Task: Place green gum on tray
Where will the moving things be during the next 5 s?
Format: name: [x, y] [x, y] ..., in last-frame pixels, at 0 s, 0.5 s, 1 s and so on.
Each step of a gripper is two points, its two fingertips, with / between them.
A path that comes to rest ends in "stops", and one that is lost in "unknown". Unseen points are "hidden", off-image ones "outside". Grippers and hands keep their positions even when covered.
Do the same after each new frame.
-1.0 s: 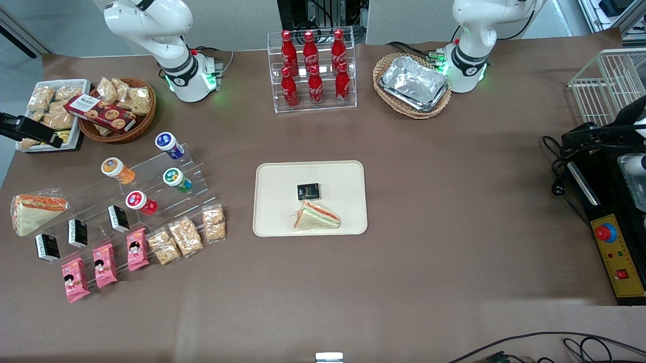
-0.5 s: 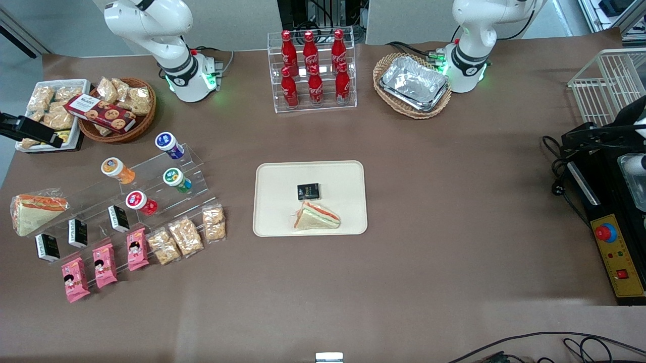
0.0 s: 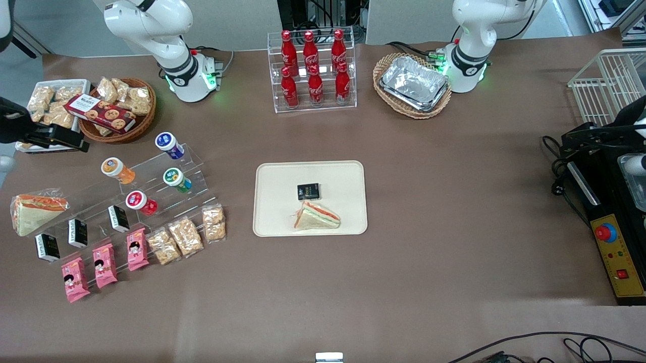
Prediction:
green gum bottle: [177, 179] [177, 179] [177, 179] [177, 179] [177, 179] [177, 179] [177, 179] [177, 180] [175, 181] [161, 174] [150, 160]
gripper: [53, 145]/[88, 148] [58, 133]/[93, 135] [93, 149]/[123, 151] [128, 160]/[156, 163] [140, 167]/[167, 169] [153, 172]/[179, 174] [160, 175]/[186, 177] [168, 177]/[187, 178] [168, 178]/[185, 178] [142, 169]/[161, 169] [119, 149]/[140, 148]

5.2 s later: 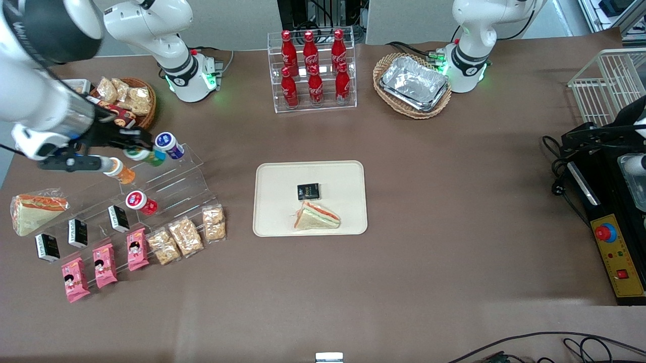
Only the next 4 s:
green gum bottle: [145, 154] [208, 157] [247, 171] [267, 179] stops
gripper: [131, 147]/[152, 147] [201, 149]/[221, 152] [239, 164]/[257, 168] [259, 171]/[275, 174] [264, 177]/[280, 180] [260, 177]/[282, 182] [249, 181]/[273, 185] [187, 180]/[215, 182] [133, 168]/[165, 169]

